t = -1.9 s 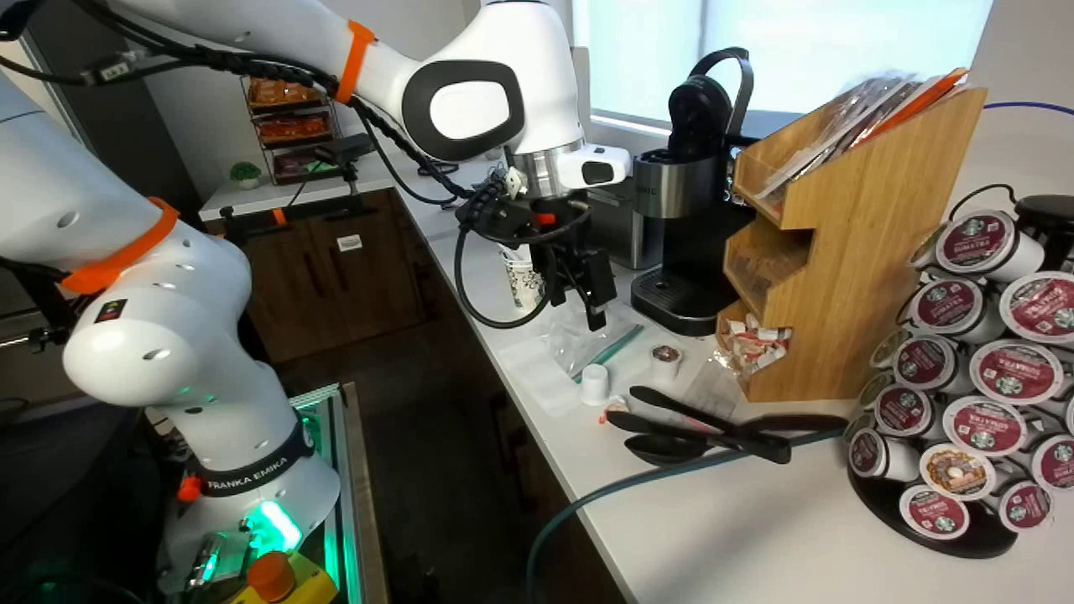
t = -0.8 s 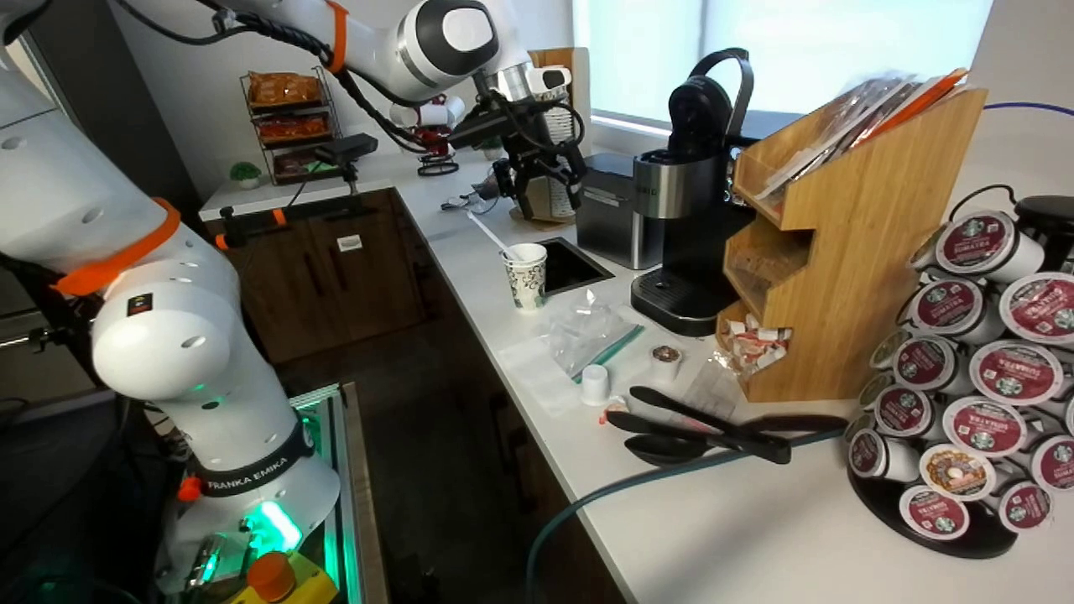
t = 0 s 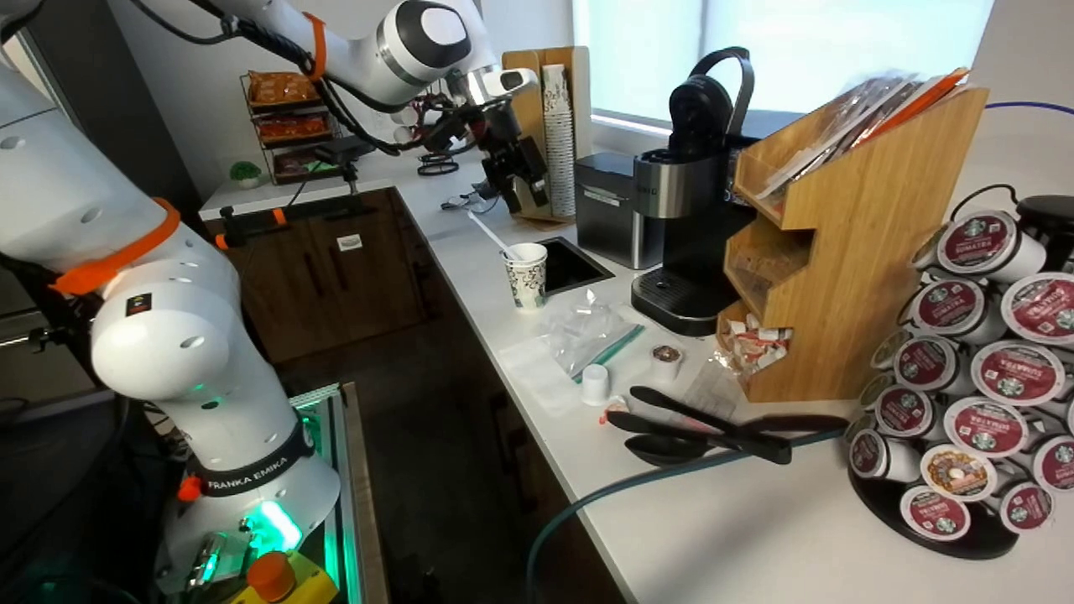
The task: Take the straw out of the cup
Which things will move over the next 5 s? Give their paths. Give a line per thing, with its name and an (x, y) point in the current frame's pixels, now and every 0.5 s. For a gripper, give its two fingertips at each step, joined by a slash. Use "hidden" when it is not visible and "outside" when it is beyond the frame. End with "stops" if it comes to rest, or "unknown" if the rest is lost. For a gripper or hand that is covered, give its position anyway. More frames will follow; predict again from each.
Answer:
gripper: (545, 206)/(520, 213) (552, 201)/(534, 200) (544, 213)/(532, 197) (509, 242)/(505, 228) (527, 236)/(524, 215) (514, 238)/(516, 214) (508, 242)/(511, 219) (502, 248)/(506, 225) (494, 244)/(497, 224) (495, 243)/(497, 235) (496, 238)/(497, 237)

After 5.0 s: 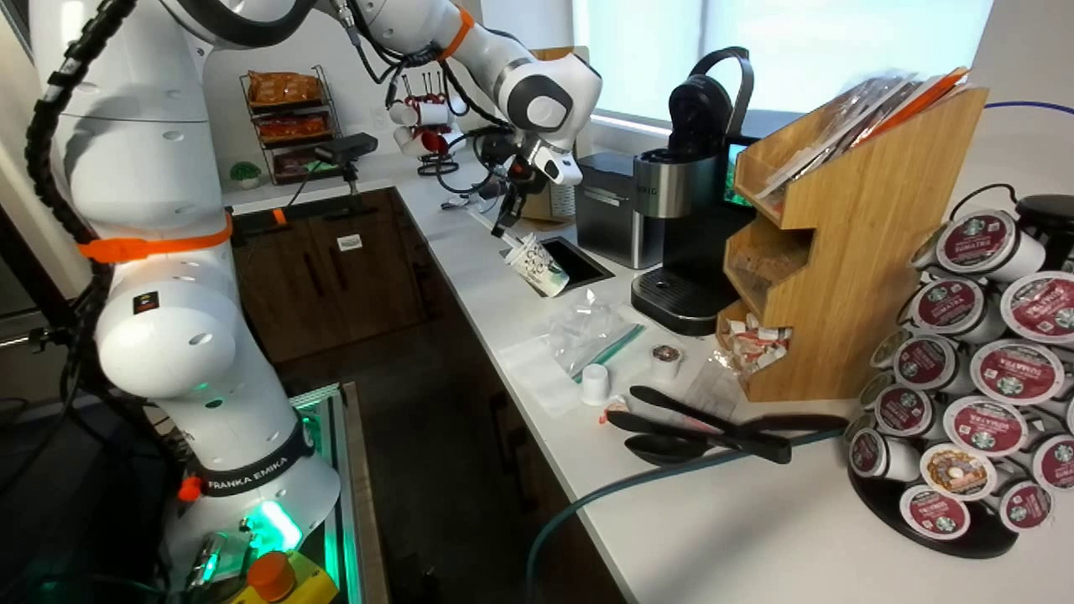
white wrapped straw: (507, 238) (513, 239) (520, 241) (527, 241) (533, 237) (540, 234) (545, 227) (549, 215) (561, 238) (581, 276) (599, 305)
patterned paper cup: (537, 267) (541, 271) (545, 275) (551, 278) (562, 276) (573, 275) stops
gripper: (496, 238)/(497, 237) (498, 234)/(498, 234) (505, 244)/(506, 243) (517, 239)/(517, 239) (527, 238)/(528, 237) (533, 233)/(533, 232) (535, 227)/(535, 226) (539, 209)/(539, 209) (541, 229)/(542, 229) (564, 281)/(564, 280) (566, 283)/(567, 283)

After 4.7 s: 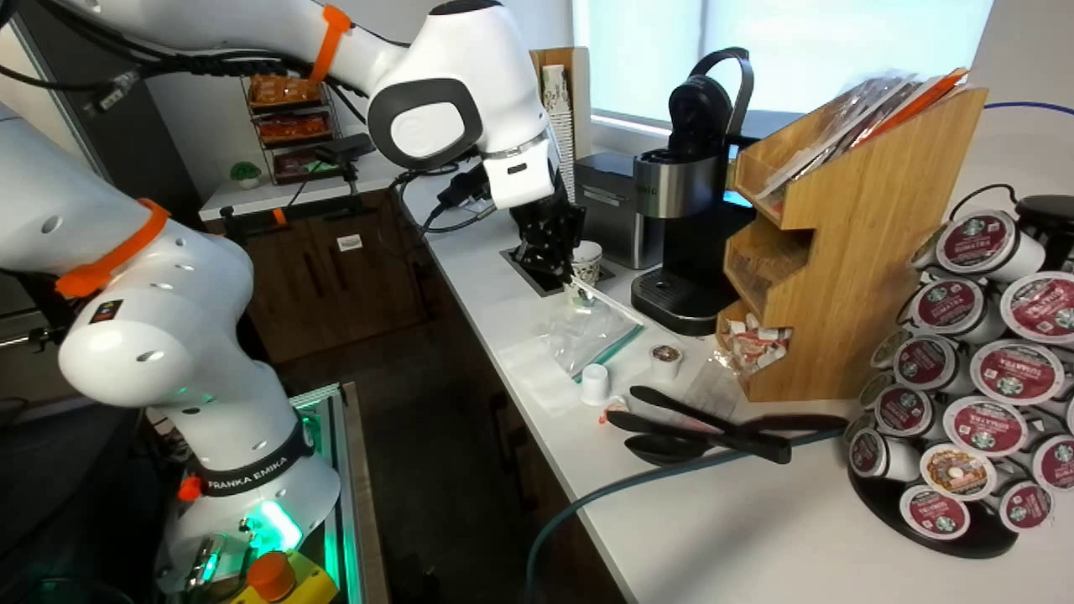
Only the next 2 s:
white wrapped straw: (591, 290) (606, 318) (640, 378) (721, 394) (722, 456)
gripper: (567, 282)/(568, 281) (571, 305)/(571, 304) (603, 376)/(604, 375) (680, 397)/(681, 396) (681, 409)/(703, 387)

